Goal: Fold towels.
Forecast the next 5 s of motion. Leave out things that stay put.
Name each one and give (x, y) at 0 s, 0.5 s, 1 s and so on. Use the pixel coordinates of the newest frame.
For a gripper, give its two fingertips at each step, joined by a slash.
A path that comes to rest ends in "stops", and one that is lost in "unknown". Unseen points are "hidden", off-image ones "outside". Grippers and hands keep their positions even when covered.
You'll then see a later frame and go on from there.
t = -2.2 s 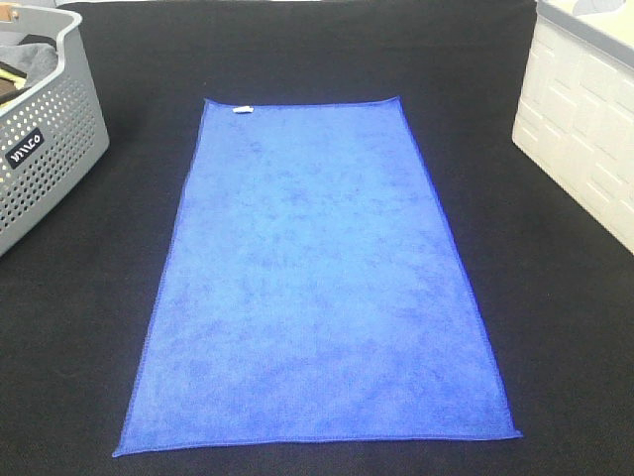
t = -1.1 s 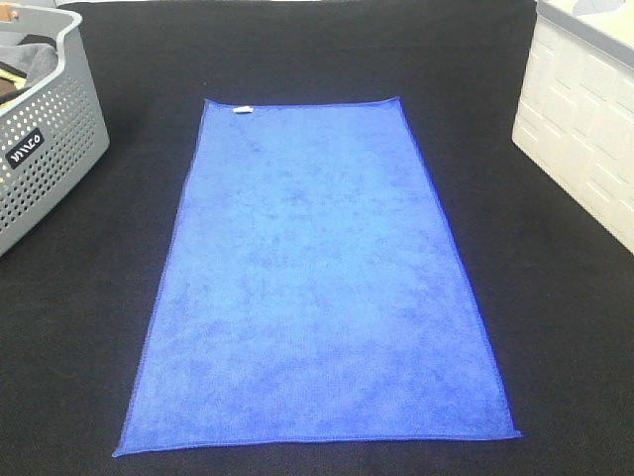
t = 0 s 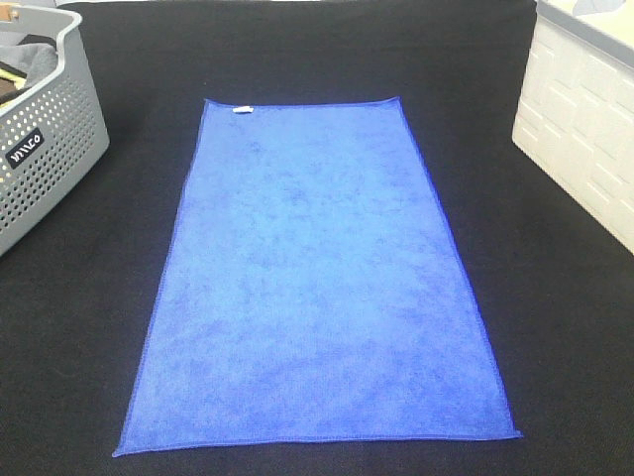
left gripper: outside outside outside outside outside outside (76, 324)/(19, 363) (120, 344)/(66, 377) (165, 359)/(114, 385) (202, 359)/(171, 375) (183, 362)/(180, 371)
right gripper: outside outside outside outside outside outside (570, 354)/(626, 381) (510, 353)/(569, 381) (463, 359)/(515, 384) (463, 368)/(489, 383) (477, 368)/(482, 376)

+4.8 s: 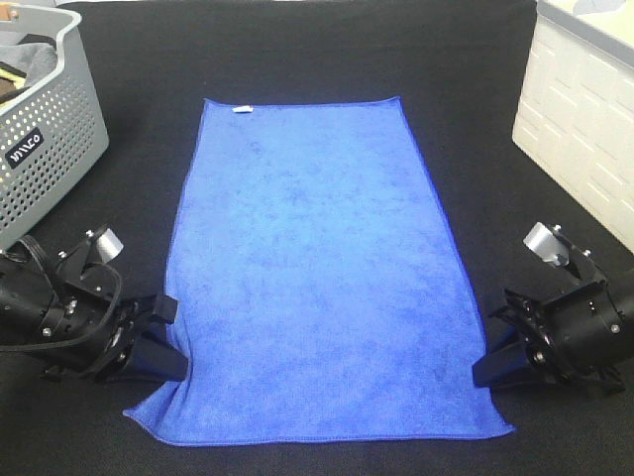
blue towel: (316, 285) (316, 283) (314, 309) (312, 311) (312, 284) (316, 241) (320, 198) (315, 180) stops
left gripper: (186, 367)/(183, 375) (179, 356)/(175, 365) (139, 411)/(135, 421) (121, 413)/(116, 424) (131, 343)/(127, 353) (154, 241)/(150, 249) (176, 139)/(173, 145) (194, 112)/(191, 117) (208, 102)/(200, 110) (224, 122)/(187, 128) (217, 162)/(173, 181)
right gripper: (474, 374)/(479, 382) (482, 359)/(486, 367) (504, 407)/(509, 416) (516, 394)/(520, 404) (510, 308)/(514, 315) (488, 213)/(493, 219) (467, 118)/(472, 123) (440, 102)/(445, 107) (424, 103)/(434, 109) (413, 117)/(450, 125) (418, 135)/(459, 148)

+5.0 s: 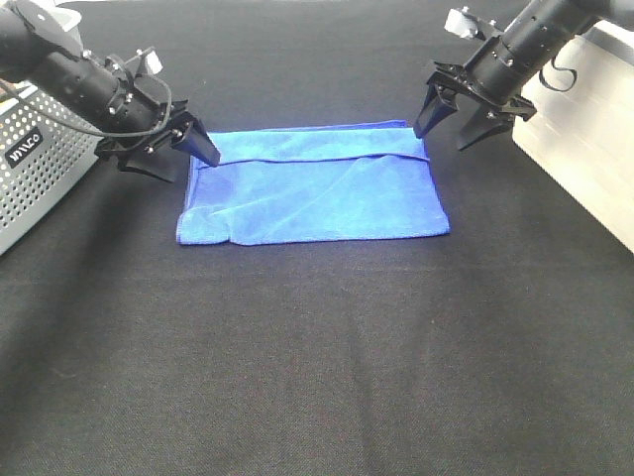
blue towel: (313, 184) (313, 184) (313, 184) (313, 184) (312, 192) (303, 230) (292, 245) (287, 201) (290, 210) (291, 215) (291, 216)
left gripper: (217, 162)/(173, 181) (193, 198)/(144, 220) (204, 206)/(155, 226) (224, 205)/(180, 220) (208, 234)/(202, 236) (175, 275)/(169, 278) (150, 278)/(143, 281) (155, 187)/(148, 191) (182, 200)/(148, 215) (197, 207)/(156, 226) (200, 209)/(171, 222)
right gripper: (418, 135)/(459, 148) (434, 181)/(479, 196) (429, 195)/(472, 207) (412, 205)/(450, 211) (422, 221)/(427, 223) (433, 261)/(438, 263) (436, 264)/(442, 266) (423, 175)/(429, 177) (408, 194)/(433, 197) (399, 203)/(439, 207) (397, 199)/(448, 208)

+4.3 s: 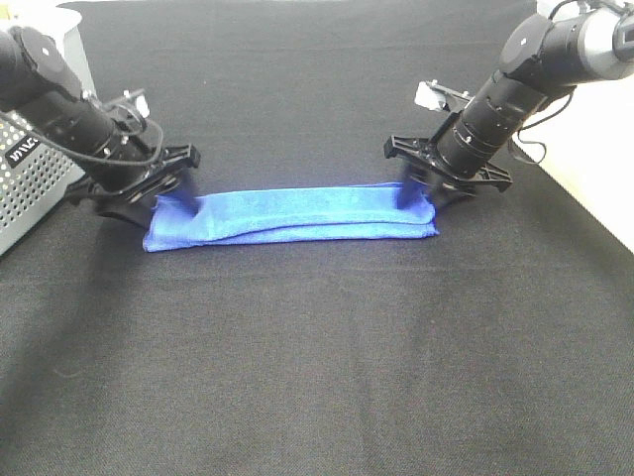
blue towel: (291, 215) (291, 216) (291, 216) (289, 216) (252, 206) (242, 200) (265, 205) (290, 211) (295, 212) stops
left gripper: (196, 206)/(149, 227) (199, 208)/(164, 224) (201, 210)/(180, 220) (200, 210)/(191, 215) (151, 178)/(145, 183) (155, 142)/(149, 147) (247, 130)/(223, 144) (352, 133)/(303, 160) (320, 115)/(267, 142) (253, 91)/(201, 115) (239, 88)/(188, 112)
right gripper: (400, 204)/(435, 207) (398, 201)/(444, 208) (396, 198)/(453, 208) (394, 194)/(462, 208) (394, 196)/(462, 210) (395, 193)/(463, 207) (397, 188)/(466, 202) (398, 183)/(469, 197) (333, 159)/(394, 188) (252, 129)/(300, 177) (272, 160)/(318, 201)

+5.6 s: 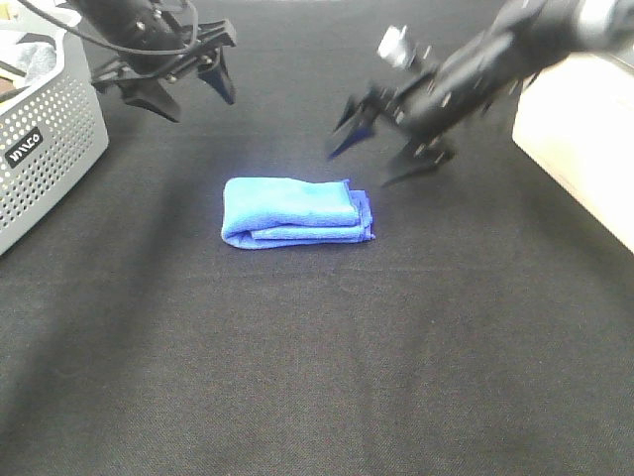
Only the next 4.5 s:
left gripper: (232, 102)/(178, 120) (187, 76)/(124, 83) (131, 28)/(54, 23) outside outside outside outside outside outside outside
right gripper: (330, 155)/(382, 182) (377, 101)/(447, 124) (421, 87)/(500, 102) outside outside outside outside outside outside outside

